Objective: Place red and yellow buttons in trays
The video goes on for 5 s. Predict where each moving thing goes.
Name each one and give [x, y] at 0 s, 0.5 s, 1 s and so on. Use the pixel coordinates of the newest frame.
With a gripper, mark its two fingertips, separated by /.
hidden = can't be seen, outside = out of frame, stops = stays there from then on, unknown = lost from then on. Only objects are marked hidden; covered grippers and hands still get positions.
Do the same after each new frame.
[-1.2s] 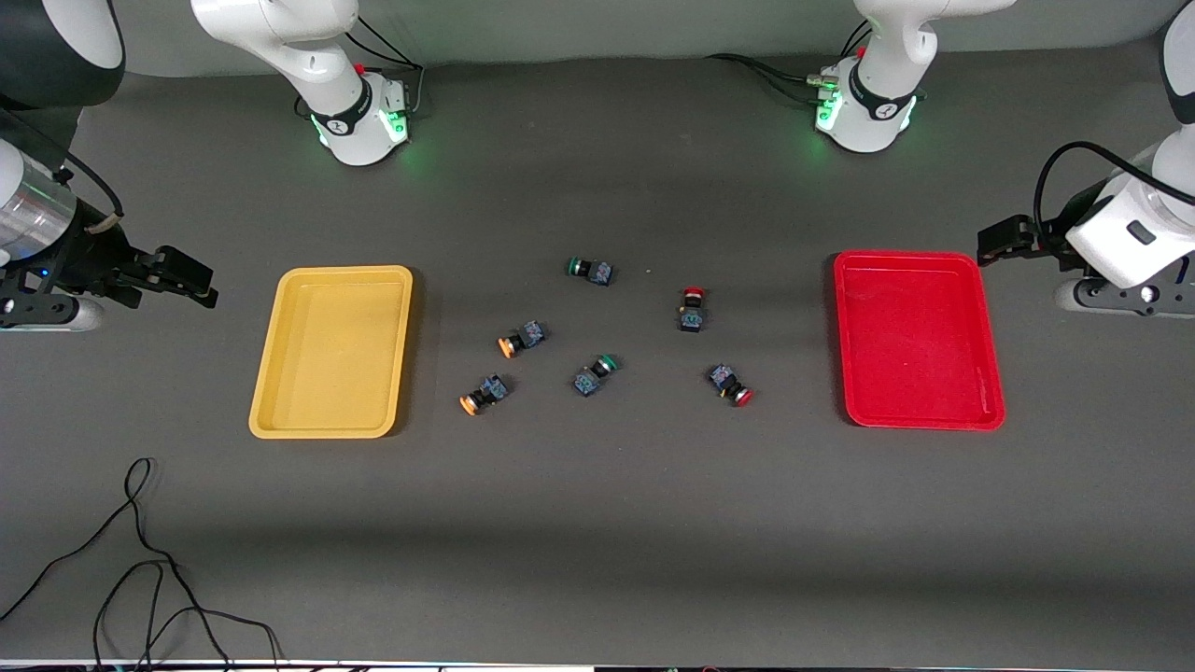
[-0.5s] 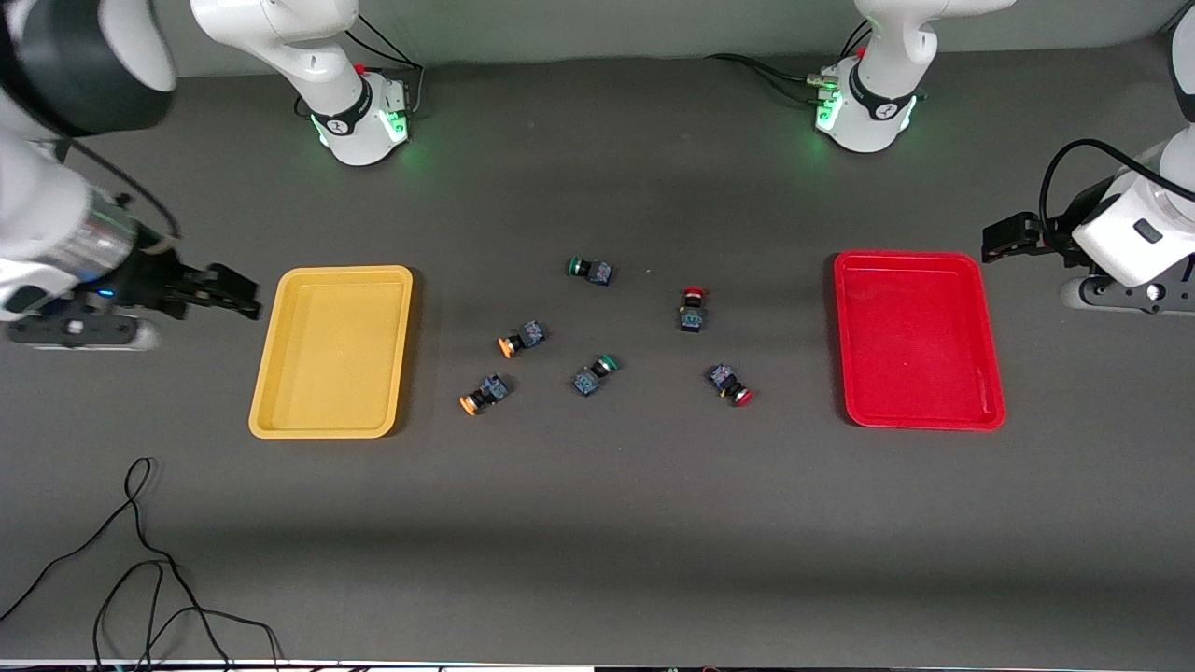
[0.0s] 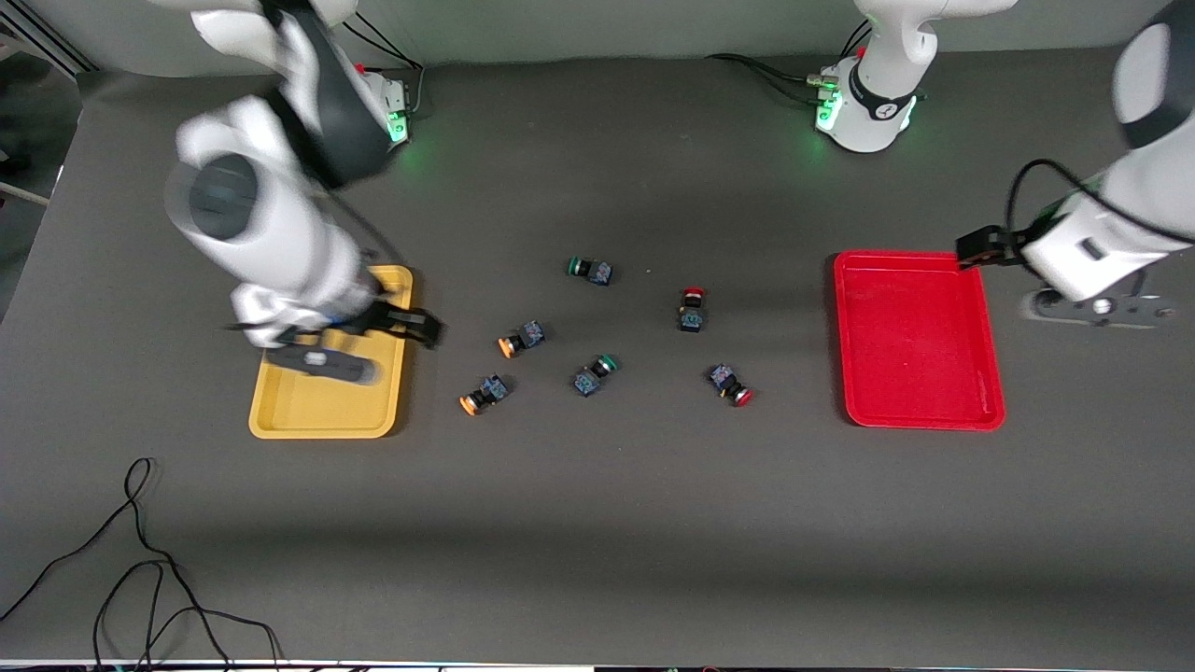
yellow-capped push button: [523, 338] [523, 338] [523, 338] [523, 338] [520, 340] [435, 335] [361, 324] stops
yellow-capped push button: [484, 394] [484, 394] [484, 394] [484, 394] [484, 394] [484, 394] [484, 394] [484, 395] [485, 396] [485, 397] [442, 391]
red-capped push button: [691, 310] [691, 310] [691, 310] [691, 310] hidden hidden hidden hidden hidden [893, 345] [893, 345]
robot's left gripper: [963, 265]/[1038, 269] [802, 279]/[867, 276] [686, 246]/[745, 251] [671, 283]/[722, 289] [669, 297]/[714, 302] [685, 301]/[701, 303] [706, 302]/[725, 302] [826, 313]/[846, 312] [915, 327]/[934, 328] [885, 334]/[906, 335] [906, 327]/[965, 330]
robot's right gripper: [369, 331]/[428, 343] [461, 344]/[507, 365] [482, 339]/[522, 364] [500, 336]/[537, 363] [519, 337]/[538, 350] [443, 325]/[466, 338] [346, 318]/[368, 329] [342, 324]/[384, 346] [442, 371]/[482, 397] [474, 386]/[504, 407] [462, 390]/[476, 399]

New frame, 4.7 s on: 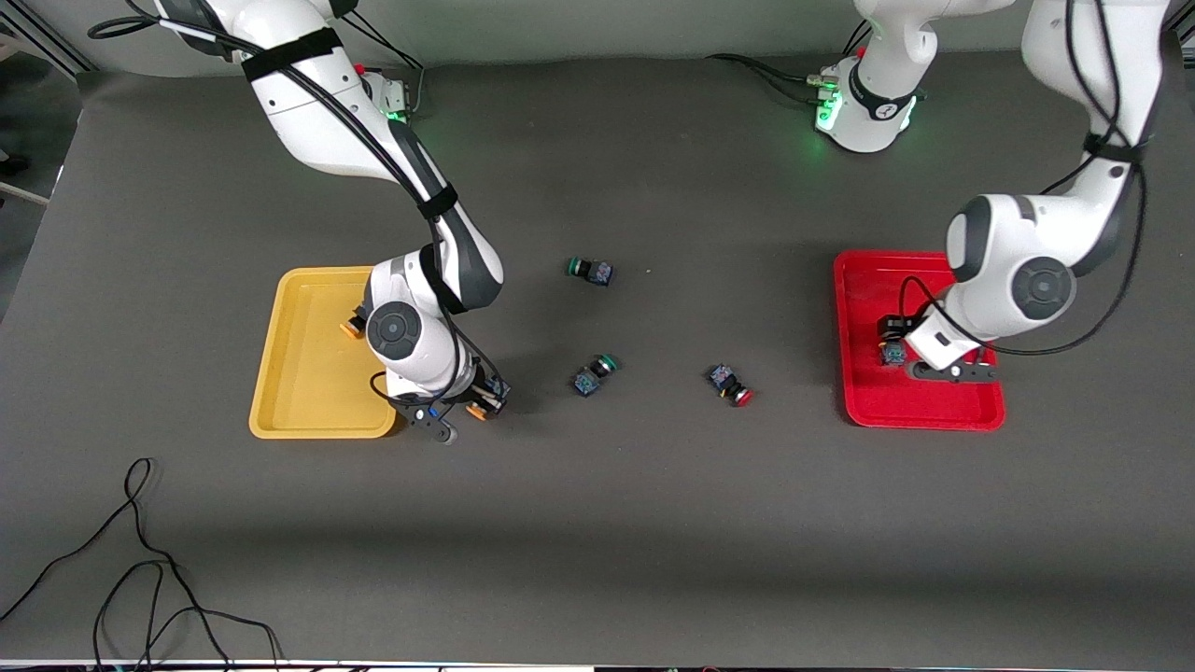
yellow-capped push button: [485, 398] [415, 387] [344, 376] [322, 377] stops
red-capped push button: [730, 385] [730, 385] [730, 385] hidden hidden hidden hidden hidden [940, 343] stops
robot's left gripper: [887, 334]/[923, 336] [890, 326]/[953, 326] [731, 336]/[787, 328] [710, 378]/[753, 356] [712, 380]/[740, 364] [719, 376]/[739, 367] [827, 327]/[854, 325] [968, 335]/[994, 336] [931, 331]/[955, 333] [975, 327]/[1036, 334] [1003, 279]/[1075, 288]
robot's right gripper: [477, 392]/[496, 406] [407, 382]/[422, 391] [308, 374]/[323, 380] [294, 373]/[329, 385] [228, 363]/[280, 374] [141, 290]/[205, 292] [138, 250]/[205, 246] [120, 245]/[188, 241] [120, 255]/[188, 253] [135, 268]/[205, 264] [124, 270]/[195, 267]

